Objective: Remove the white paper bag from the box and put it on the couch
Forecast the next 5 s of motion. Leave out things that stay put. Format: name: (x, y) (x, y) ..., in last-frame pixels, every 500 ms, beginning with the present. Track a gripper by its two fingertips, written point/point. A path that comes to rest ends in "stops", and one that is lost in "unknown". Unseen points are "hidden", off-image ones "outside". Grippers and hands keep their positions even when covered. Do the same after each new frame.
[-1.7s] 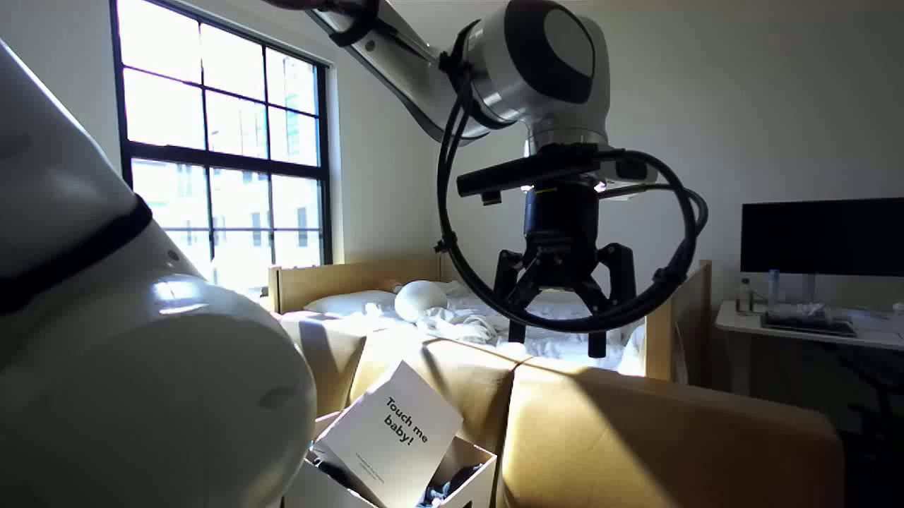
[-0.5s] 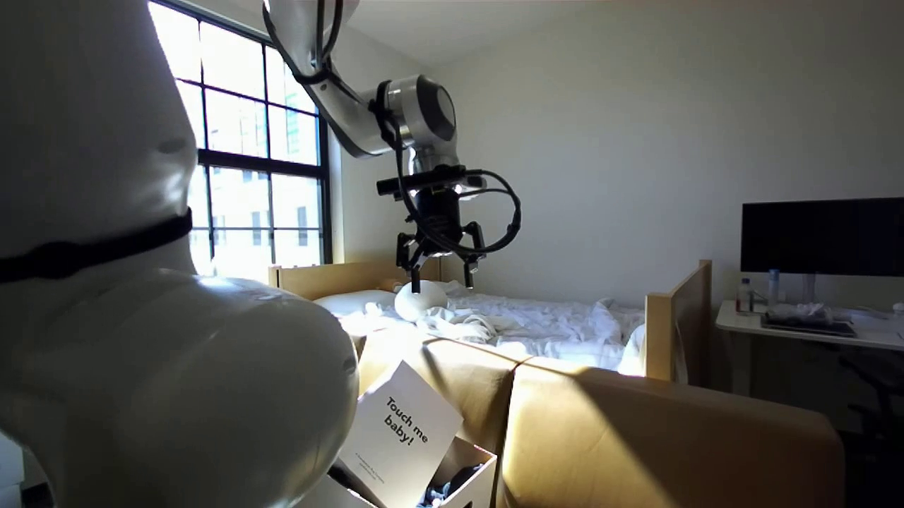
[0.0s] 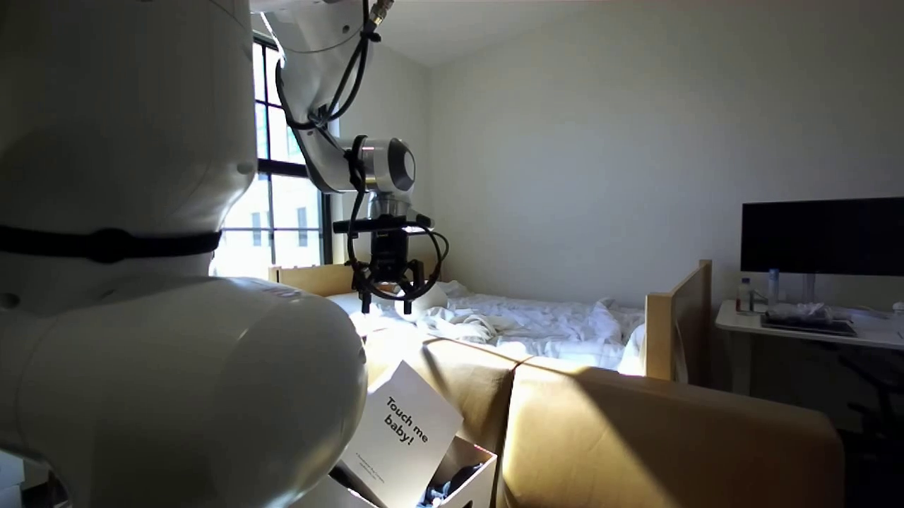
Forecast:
white paper bag: (394, 437) (394, 437) (394, 437) (394, 437) (395, 438) (398, 441) (402, 441) (403, 432) (402, 388) (425, 320) (470, 289)
gripper: (407, 314)/(369, 314) (413, 309)/(377, 313) (388, 346)/(354, 353) (389, 364)/(362, 364) (397, 389)/(377, 389) (394, 404)/(380, 408) (390, 405)/(384, 408) (394, 402)/(390, 404) (385, 356)/(383, 359) (395, 281)/(396, 285) (457, 252)/(460, 257)

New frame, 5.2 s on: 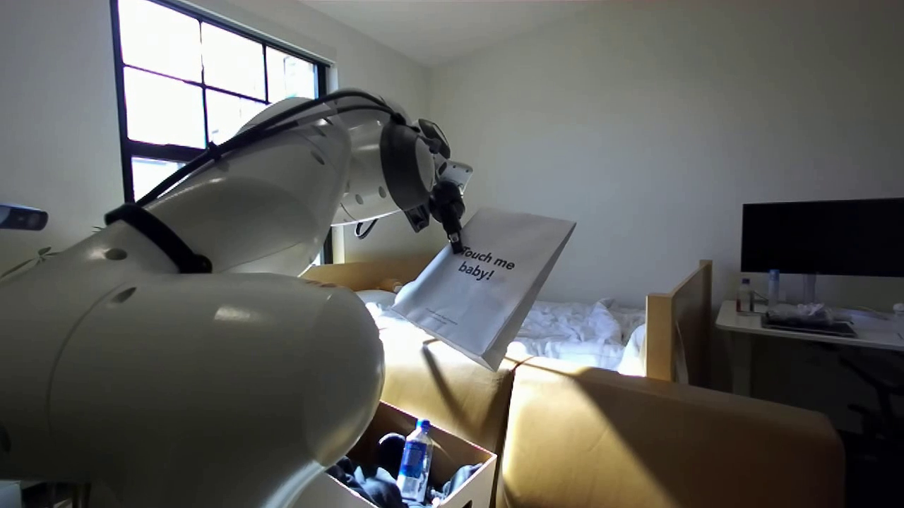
white paper bag: (484, 285) (512, 330) (586, 402) (589, 415) (614, 415) (649, 418) (645, 407) (649, 452) (649, 452) (591, 411) (550, 379)
gripper: (460, 253)/(462, 258) (484, 298)/(490, 302) (559, 364)/(568, 367) (563, 377)/(573, 380) (579, 386)/(588, 386) (604, 395)/(611, 393) (597, 388)/(603, 386) (591, 385)/(603, 379) (583, 382)/(602, 372) (570, 339)/(580, 331) (557, 319)/(555, 310)

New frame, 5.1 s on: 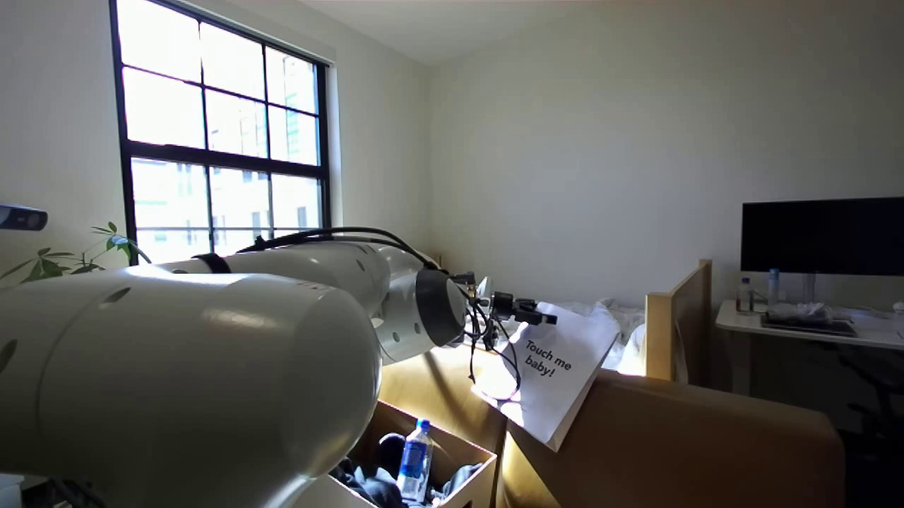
white paper bag: (545, 374) (545, 382) (545, 411) (566, 426) (578, 451) (587, 477) (596, 504) stops
gripper: (557, 319)/(553, 310) (557, 326)/(550, 316) (557, 337)/(560, 326) (561, 344)/(579, 335) (594, 363)/(627, 360) (652, 404)/(683, 404) (622, 380)/(642, 377) (617, 337)/(632, 334) (601, 283)/(610, 282) (589, 310)/(596, 311) (582, 316)/(585, 316)

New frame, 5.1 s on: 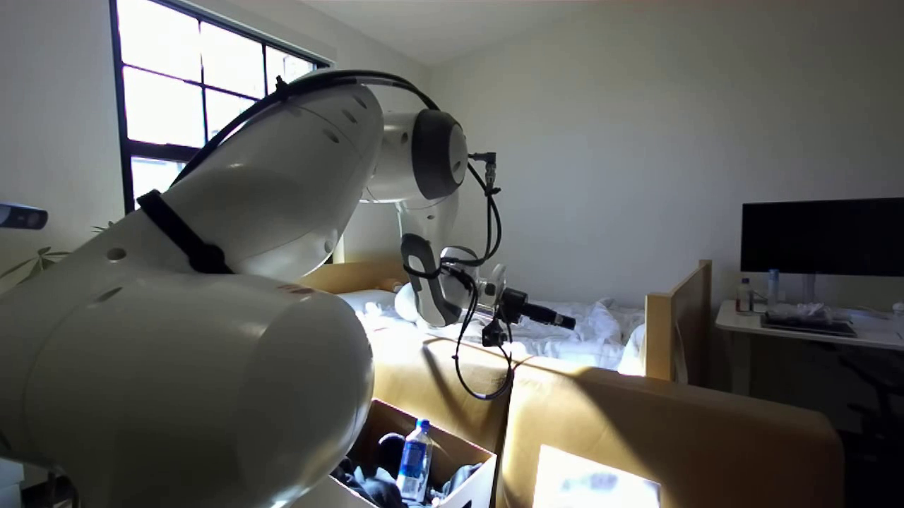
gripper: (576, 323)/(576, 323) (528, 388)/(521, 386) (531, 375)/(522, 373) (567, 332)/(557, 331) (577, 340)/(567, 339) (561, 387)/(541, 384) (576, 412)/(546, 407) (606, 445)/(561, 446) (632, 436)/(580, 442) (537, 447)/(486, 441) outside/(473, 487)

